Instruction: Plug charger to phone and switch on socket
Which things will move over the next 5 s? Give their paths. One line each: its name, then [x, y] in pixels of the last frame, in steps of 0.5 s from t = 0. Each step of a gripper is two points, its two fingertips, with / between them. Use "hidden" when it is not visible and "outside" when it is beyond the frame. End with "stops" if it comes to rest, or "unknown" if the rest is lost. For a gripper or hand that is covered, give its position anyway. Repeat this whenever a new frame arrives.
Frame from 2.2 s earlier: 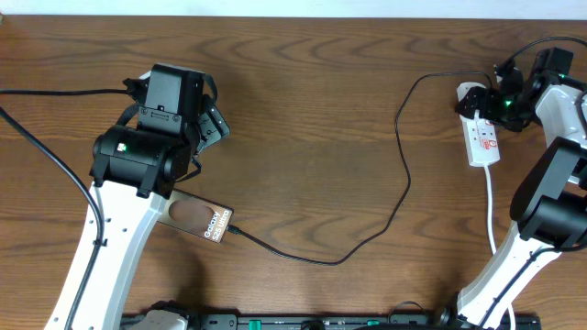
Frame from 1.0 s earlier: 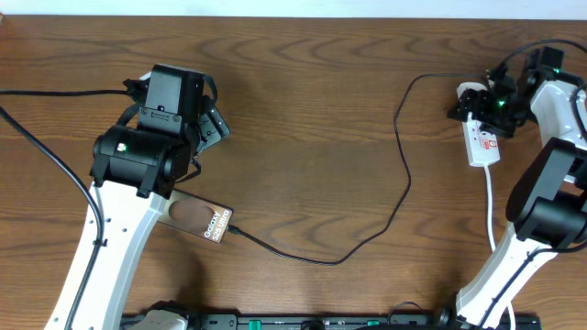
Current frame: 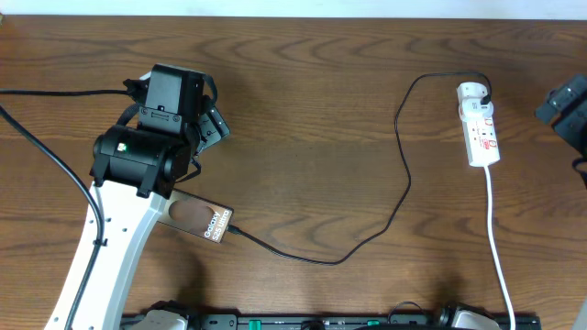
robot's left gripper: [169, 139]/[209, 117] [169, 139]/[209, 117] [169, 139]/[209, 117] [165, 144]/[205, 123] [143, 156]/[175, 135] [128, 179]/[163, 165] [133, 191]/[171, 180] [142, 191]/[184, 186] stops

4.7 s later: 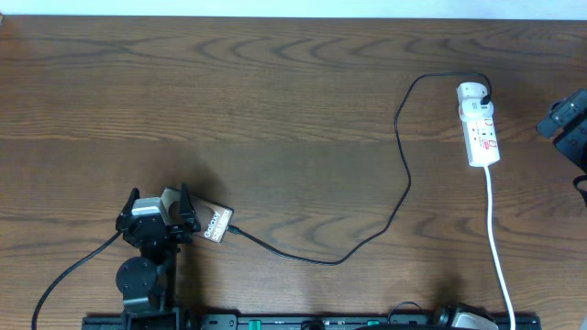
robot's right gripper: [558, 105]/outside [523, 90]/[566, 126] [451, 137]/[498, 147] [432, 178]/[479, 184] [430, 185]/[480, 188] stops

